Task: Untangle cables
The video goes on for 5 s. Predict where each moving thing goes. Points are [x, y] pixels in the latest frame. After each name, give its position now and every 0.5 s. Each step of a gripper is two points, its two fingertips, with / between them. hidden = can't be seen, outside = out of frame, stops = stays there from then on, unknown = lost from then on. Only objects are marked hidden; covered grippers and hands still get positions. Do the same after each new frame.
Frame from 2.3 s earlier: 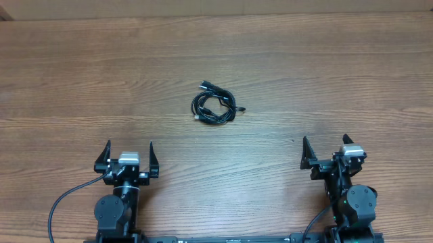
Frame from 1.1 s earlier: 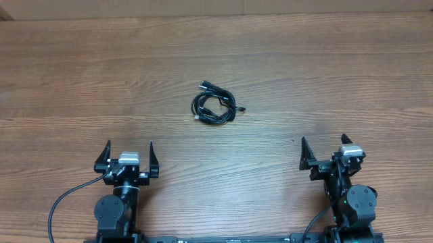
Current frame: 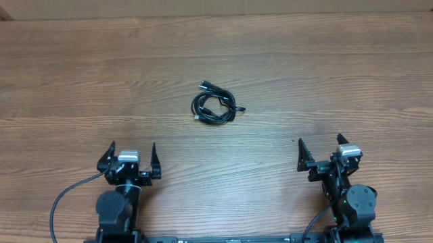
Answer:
robot's left gripper: [115, 143]/[152, 144] [106, 127]/[147, 128] [124, 90]/[168, 98] [137, 81]/[180, 89] [219, 74]/[242, 104] [217, 92]/[232, 116] [222, 97]/[229, 109] [233, 100]/[236, 113] [234, 93]/[234, 109] [241, 95]/[241, 111] [241, 100]/[240, 113]
robot's right gripper: [302, 140]/[337, 136] [308, 130]/[346, 125] [259, 113]/[286, 102] [231, 109]/[260, 97] [310, 54]/[358, 51] [312, 69]/[359, 67] [312, 69]/[360, 67] [313, 73]/[361, 72] [313, 76]/[361, 75] stops

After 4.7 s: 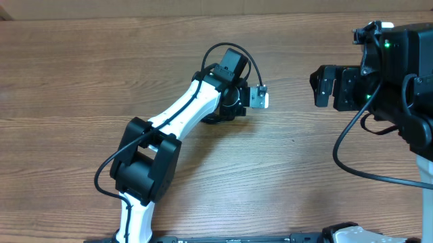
thick black USB cable: [214, 104] [214, 104] [225, 92] [254, 53] [203, 69] [215, 44] [196, 53] [197, 49] [198, 44] [204, 39] [87, 76]
thin black cable: [216, 107] [216, 107] [226, 96] [251, 61] [193, 87] [209, 62] [188, 69] [191, 66] [197, 63] [213, 64] [84, 108]
robot's left gripper: [242, 95]/[242, 110] [241, 100]/[240, 113] [238, 107]/[238, 107] [239, 19]/[239, 19] [212, 12]/[212, 12] outside outside outside outside outside [78, 17]/[79, 17]
robot's right gripper: [314, 79]/[361, 78] [314, 79]/[361, 78] [314, 79]/[361, 78] [311, 66]/[347, 64] [259, 68]/[271, 58] [229, 78]/[229, 78] [208, 93]/[222, 67] [206, 82]/[207, 81] [194, 88]/[208, 59] [215, 71]/[215, 70] [323, 32]/[323, 32]

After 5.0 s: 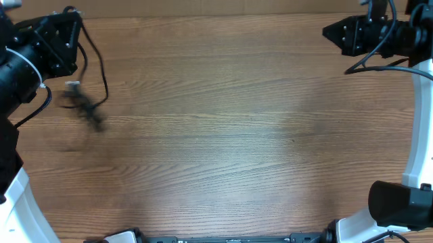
thick black USB cable: [87, 76] [181, 74] [206, 57] [188, 70] [169, 82] [150, 95] [176, 89] [165, 90] [163, 91] [173, 97] [170, 90]
thin black cable: [84, 108] [183, 113] [218, 86] [195, 104] [172, 122] [149, 140] [187, 132] [168, 137] [166, 137] [187, 142] [172, 140]
robot's left gripper: [78, 17]/[79, 17] [166, 5]/[166, 5] outside outside outside outside outside outside outside [138, 16]/[138, 16] outside
robot's right gripper: [323, 32]/[323, 32] [260, 58]/[283, 44] [245, 76]/[264, 58] [207, 99]/[223, 73] [198, 97]/[212, 71] [196, 98]/[210, 72] [184, 106]/[195, 79] [178, 115]/[185, 92] [182, 105]/[182, 105] [204, 81]/[204, 81] [213, 98]/[228, 51]

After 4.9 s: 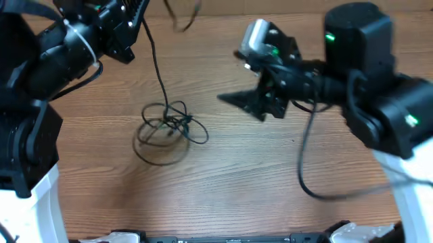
thick black USB cable: [166, 88] [186, 98] [202, 111] [183, 99] [179, 98] [175, 95] [169, 86] [175, 89] [172, 86] [170, 86] [166, 90]
thin black cable: [168, 137] [188, 150] [207, 167] [186, 154] [186, 155] [181, 149] [174, 137] [184, 139] [180, 137] [178, 136] [174, 141]
robot's right gripper: [223, 92]/[235, 57] [197, 97]/[206, 61] [199, 107]/[204, 76] [197, 93]/[204, 59] [222, 58]/[238, 32] [225, 72]/[239, 48] [216, 88]/[225, 65] [206, 102]/[211, 77] [202, 108]/[204, 81] [197, 109]/[196, 82] [190, 109]/[188, 86]

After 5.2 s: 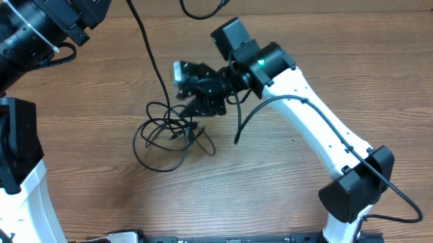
thick black USB cable: [164, 91] [170, 68] [194, 45] [219, 93] [224, 128] [220, 132] [220, 132] [220, 132] [219, 132] [219, 132] [229, 109]
thin black cable: [172, 143] [199, 110] [278, 75] [288, 136] [268, 175] [262, 170] [262, 170] [262, 170] [261, 170] [261, 169] [254, 132]
robot's left gripper: outside outside [42, 3]/[42, 3] [138, 26]/[138, 26] [182, 36]/[214, 48] [213, 77]/[243, 99] [238, 103]/[273, 119] [235, 144]/[268, 150] [243, 163]/[277, 163] [240, 156]/[256, 152] [232, 136]/[232, 136]
robot's right gripper: [181, 114]/[179, 99] [199, 88]/[199, 88] [310, 26]/[310, 26] [326, 37]/[326, 37] [319, 41]/[333, 25] [312, 45]/[352, 12] outside outside outside stops

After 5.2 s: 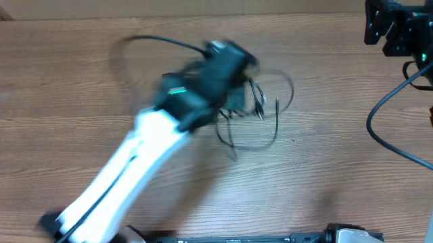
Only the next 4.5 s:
thick black USB cable: [233, 98] [217, 74] [211, 58] [203, 57] [156, 59] [135, 55] [154, 49] [163, 46] [159, 53] [125, 107]
thin black cable: [252, 115] [248, 101] [238, 82] [229, 82] [194, 77] [177, 66] [185, 61] [188, 56] [224, 43] [367, 39]
robot's left gripper: [225, 88]/[225, 88] [194, 58]/[194, 58] [200, 41]/[200, 41] [186, 36]/[186, 36] [49, 54]/[49, 54] [118, 19]/[118, 19] [137, 11]/[137, 11] [137, 11]/[138, 11] [141, 32]/[141, 32] [99, 123]/[99, 123]
robot's right gripper: outside [340, 11]/outside [273, 65]/[285, 30] [260, 57]/[260, 57] [367, 6]/[367, 6] [265, 51]/[281, 22] [234, 66]/[244, 41] [226, 46]/[226, 46] outside outside

